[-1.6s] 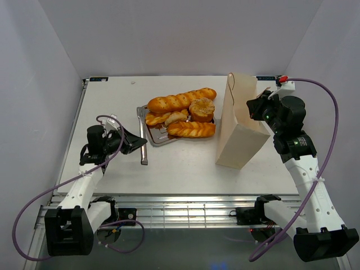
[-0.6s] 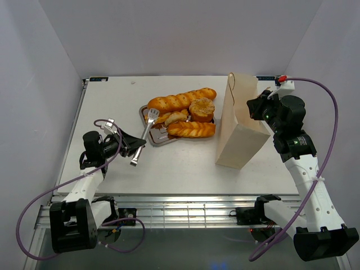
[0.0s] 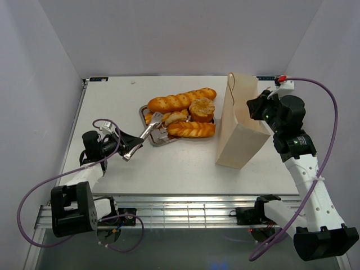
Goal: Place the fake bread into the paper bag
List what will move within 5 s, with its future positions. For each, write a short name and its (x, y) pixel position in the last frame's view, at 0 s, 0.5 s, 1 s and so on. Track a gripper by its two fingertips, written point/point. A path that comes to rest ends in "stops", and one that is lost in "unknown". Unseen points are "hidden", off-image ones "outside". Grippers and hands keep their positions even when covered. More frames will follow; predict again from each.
metal tongs: (145, 134) (141, 130) (139, 128) (139, 126) (139, 125) (141, 123) (143, 121) (143, 120) (143, 120) (144, 119) (143, 103)
long speckled baguette: (181, 100) (181, 100) (181, 100) (181, 100) (181, 100) (181, 100) (181, 100) (181, 100) (182, 100) (181, 100) (177, 86)
robot's left gripper: (142, 144)/(143, 139) (139, 141)/(139, 136) (138, 137)/(138, 131) (138, 137)/(138, 131) (138, 134)/(138, 128) (141, 132)/(141, 126) (142, 131)/(142, 124) (143, 129)/(143, 122) (143, 126)/(143, 121) (144, 127)/(144, 122) (142, 114)/(142, 110)

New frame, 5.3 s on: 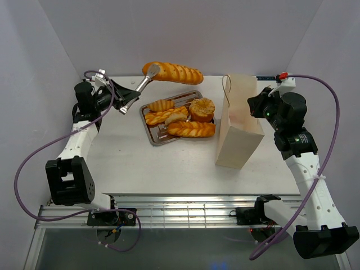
metal tongs: (141, 87) (137, 59) (139, 62) (144, 90) (149, 110) (152, 121) (155, 132) (162, 124) (170, 114) (174, 111) (174, 114)
long speckled baguette: (173, 73) (176, 35) (193, 25) (202, 52) (207, 78) (211, 93) (215, 109) (219, 106) (223, 101) (226, 101) (228, 106)
paper bag: (239, 122) (237, 121) (242, 122) (250, 123) (250, 125) (249, 125) (248, 126) (249, 126) (251, 125) stops
robot's left gripper: (138, 96)/(140, 93) (131, 70)/(133, 68) (133, 71)/(136, 72) (132, 108)/(134, 113) (139, 121)/(142, 125) (141, 133)/(143, 139) (144, 141)/(146, 147) (149, 136)/(152, 141) (155, 114)/(156, 120) (158, 119)/(158, 127) (157, 121)/(157, 129)
robot's right gripper: (249, 99)/(249, 99) (252, 95)/(252, 95) (263, 91)/(263, 91) (268, 90)/(268, 90) (271, 92)/(271, 92) (270, 92)/(270, 92) (270, 93)/(270, 93) (268, 95)/(268, 95) (266, 96)/(266, 96) (266, 95)/(266, 95) (269, 97)/(269, 97)

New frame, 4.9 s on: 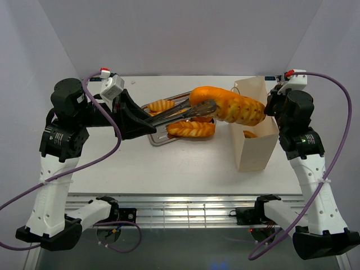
metal tongs: (173, 115) (179, 109) (185, 96) (201, 92) (214, 93) (217, 102) (221, 110) (222, 118) (223, 121) stops
long speckled baguette: (227, 106) (233, 109) (238, 102) (247, 101) (251, 103) (252, 112) (248, 115) (239, 114) (233, 113) stops
robot's left gripper: (157, 121)/(157, 129) (162, 114)/(162, 120) (168, 98)/(168, 104) (195, 97)/(194, 103) (203, 101)/(203, 105) (206, 106)/(207, 110) (214, 113)/(216, 116) (214, 107)/(219, 114) (210, 105)/(216, 111) (203, 94)/(211, 102) (186, 90)/(196, 97)
robot's right gripper: (269, 96)/(269, 96) (269, 97)/(269, 97) (269, 96)/(269, 96) (269, 100)/(269, 100) (272, 101)/(272, 101) stops

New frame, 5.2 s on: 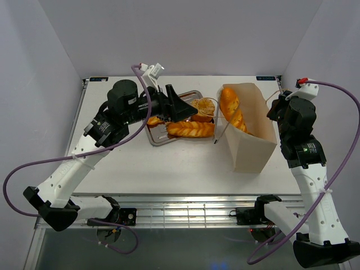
metal tongs: (223, 121) (221, 121) (220, 121) (220, 121) (229, 112) (229, 111) (165, 86) (137, 117) (122, 135) (120, 141) (119, 148)
robot's left gripper: (186, 108)/(197, 110) (193, 128)/(202, 123) (204, 133)/(213, 127) (215, 136)/(223, 131) (221, 133)/(225, 131) (220, 134)/(222, 133) (170, 115)/(173, 115) (128, 148)/(133, 147) (125, 160)/(128, 160) (125, 157)/(134, 157) (118, 150)/(136, 144)
robot's right gripper: (275, 101)/(275, 101) (275, 101)/(275, 101) (275, 100)/(275, 100) (275, 100)/(275, 100) (275, 100)/(275, 100) (276, 101)/(276, 101) (277, 101)/(277, 101) (275, 101)/(275, 101) (268, 102)/(268, 102) (265, 103)/(265, 103) (264, 103)/(264, 103)

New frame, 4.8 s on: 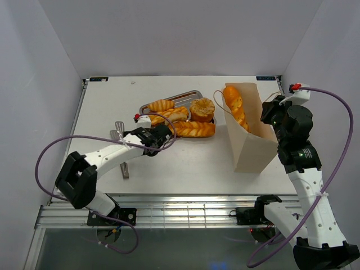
metal tongs: (120, 147) (117, 148) (116, 148) (118, 147) (121, 146) (122, 146) (122, 146) (122, 146) (121, 142) (121, 133) (137, 127)
robot's left gripper: (125, 150)/(143, 147) (114, 157)/(130, 147) (114, 162)/(125, 151) (118, 154)/(125, 149) (133, 145)/(136, 144) (119, 143)/(136, 136) (117, 159)/(131, 148) (119, 161)/(132, 151) (123, 156)/(131, 150) (122, 140)/(129, 137) (134, 126)/(142, 124)

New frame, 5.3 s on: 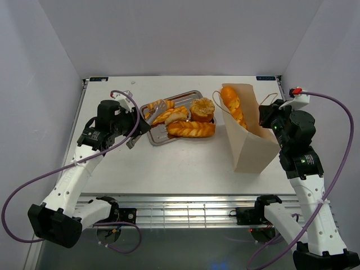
metal tongs: (147, 123) (156, 123) (168, 119) (174, 115) (178, 116) (178, 116) (169, 102) (165, 92) (196, 125) (200, 126) (206, 129)
long speckled baguette: (235, 111) (234, 111) (234, 111) (234, 111) (234, 111) (234, 112) (231, 113) (230, 113) (230, 114) (226, 116) (226, 116)
round crumb-topped bread: (202, 110) (202, 110) (202, 110) (202, 110) (202, 109) (202, 107) (197, 85) (201, 65) (240, 113) (242, 114) (249, 119)
robot's left gripper: (143, 128)/(150, 127) (148, 129)/(157, 130) (164, 121)/(171, 120) (168, 122)/(176, 121) (173, 121)/(180, 120) (177, 119)/(177, 119) (166, 106)/(166, 106) (162, 95)/(162, 95) (193, 132)/(193, 132) (197, 130)/(197, 130) (202, 133)/(205, 134)
robot's right gripper: (261, 106)/(261, 106) (261, 106)/(261, 106) (262, 105)/(262, 105) (262, 104)/(262, 104) (262, 104)/(262, 104) (264, 101)/(264, 101) (268, 97)/(268, 97) stops

